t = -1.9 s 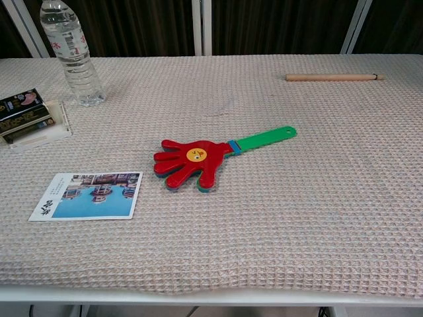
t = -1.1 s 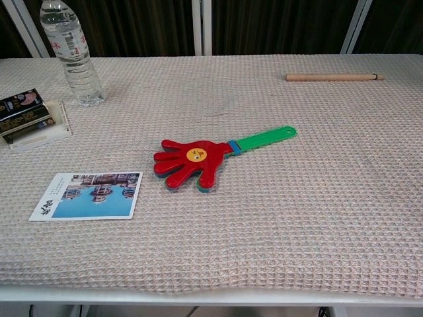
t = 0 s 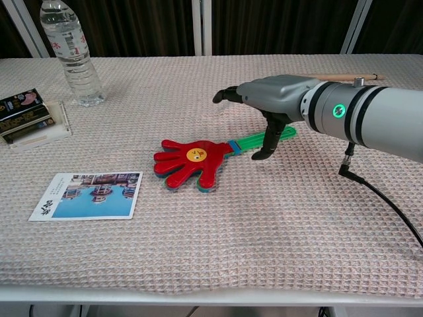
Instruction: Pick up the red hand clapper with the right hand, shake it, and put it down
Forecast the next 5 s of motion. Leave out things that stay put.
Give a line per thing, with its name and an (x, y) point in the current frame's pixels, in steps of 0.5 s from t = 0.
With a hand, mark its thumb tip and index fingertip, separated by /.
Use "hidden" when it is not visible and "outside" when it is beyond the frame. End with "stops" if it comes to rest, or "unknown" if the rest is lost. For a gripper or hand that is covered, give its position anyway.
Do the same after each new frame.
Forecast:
red hand clapper with green handle: (215, 154) (215, 154) (215, 154) (217, 155) (217, 154) (214, 138) (217, 105) (264, 35) (320, 1) (291, 4) (287, 63)
right robot hand: (252, 158)/(214, 101) (235, 164)/(205, 121) (227, 160)/(214, 138) (226, 159)/(218, 143) (227, 158)/(216, 142) (224, 144)/(217, 126) (227, 113)/(225, 94) outside (304, 7)/(314, 1) (281, 15)/(289, 4) (296, 65)/(291, 46)

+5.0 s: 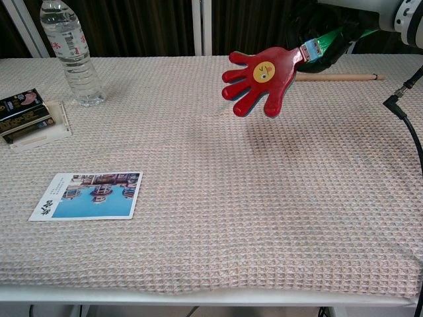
red hand clapper with green handle: (287, 67) (382, 1) (385, 1) (352, 20) (303, 44) (319, 0) (380, 1) (347, 8) (308, 40) (270, 52) (215, 110)
right robot hand: (297, 68)/(291, 49) outside outside outside (311, 58)/(307, 38) outside outside (319, 24)/(320, 1) (318, 47)/(316, 25) (276, 63)/(278, 42) (223, 118)/(226, 100)

